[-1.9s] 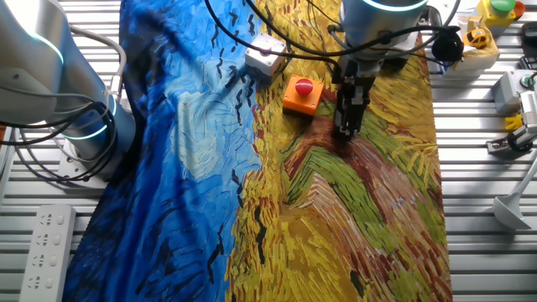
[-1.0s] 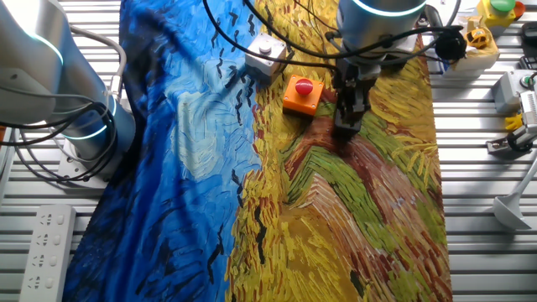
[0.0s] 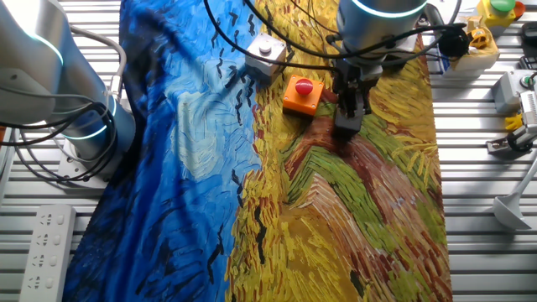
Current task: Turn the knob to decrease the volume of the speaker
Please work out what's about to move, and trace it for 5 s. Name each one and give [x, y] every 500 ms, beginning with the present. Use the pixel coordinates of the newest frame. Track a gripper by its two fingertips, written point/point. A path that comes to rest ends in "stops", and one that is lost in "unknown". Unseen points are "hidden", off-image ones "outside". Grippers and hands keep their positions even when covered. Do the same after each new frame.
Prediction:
gripper: [341, 111]/[341, 111] [351, 120]/[351, 120] [349, 123]/[349, 123] [347, 124]/[347, 124] [347, 124]/[347, 124] [354, 104]/[354, 104] [363, 90]/[363, 90] [361, 90]/[361, 90] [360, 85]/[364, 90] [360, 76]/[364, 82] [357, 68]/[361, 74]

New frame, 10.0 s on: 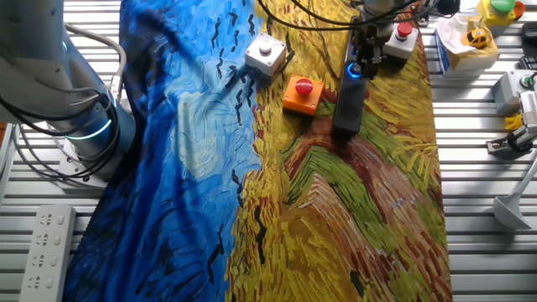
gripper: [355, 59]/[362, 79] [353, 59]/[360, 80] [351, 61]/[358, 81] [352, 65]/[356, 78] [352, 67]/[355, 75] [350, 68]/[354, 75] [348, 68]/[355, 75] [347, 69]/[355, 74] stops

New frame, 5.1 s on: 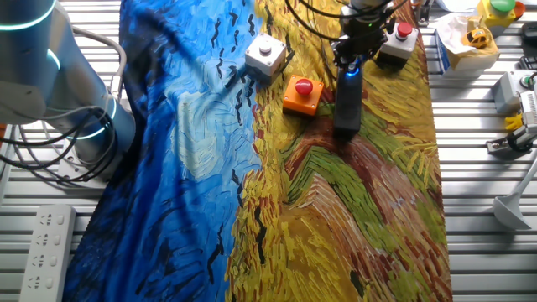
gripper: [346, 73]/[356, 71] [340, 74]/[363, 68] [335, 71]/[367, 69] [335, 68]/[368, 73] [339, 67]/[367, 77] [349, 65]/[368, 78] [356, 61]/[371, 78] [359, 58]/[370, 77] [360, 56]/[369, 76] [358, 57]/[366, 77] [354, 58]/[362, 78]

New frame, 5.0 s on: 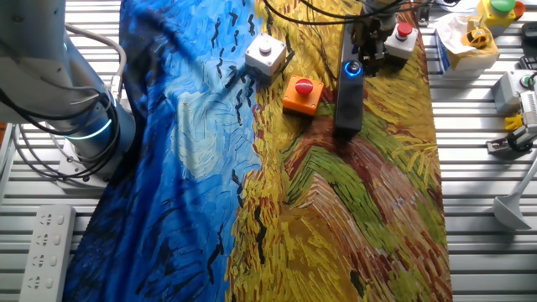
gripper: [355, 58]/[363, 78] [352, 61]/[359, 77] [353, 63]/[358, 76] [352, 63]/[357, 76] [353, 66]/[356, 74] [351, 67]/[355, 74] [349, 67]/[356, 73] [347, 69]/[355, 73] stops

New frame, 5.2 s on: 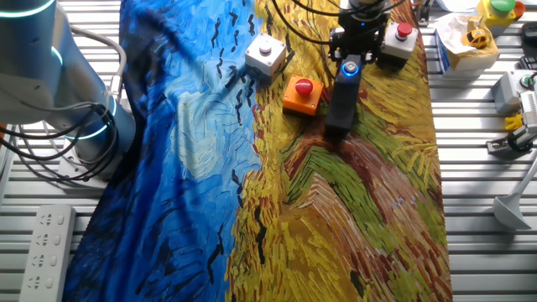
gripper: [344, 71]/[354, 72] [344, 71]/[354, 72] [344, 71]/[354, 72] [341, 69]/[360, 71] [341, 64]/[363, 72] [349, 64]/[362, 73] [353, 65]/[363, 77] [353, 63]/[364, 80] [353, 66]/[360, 79] [352, 66]/[358, 78] [353, 68]/[357, 76]

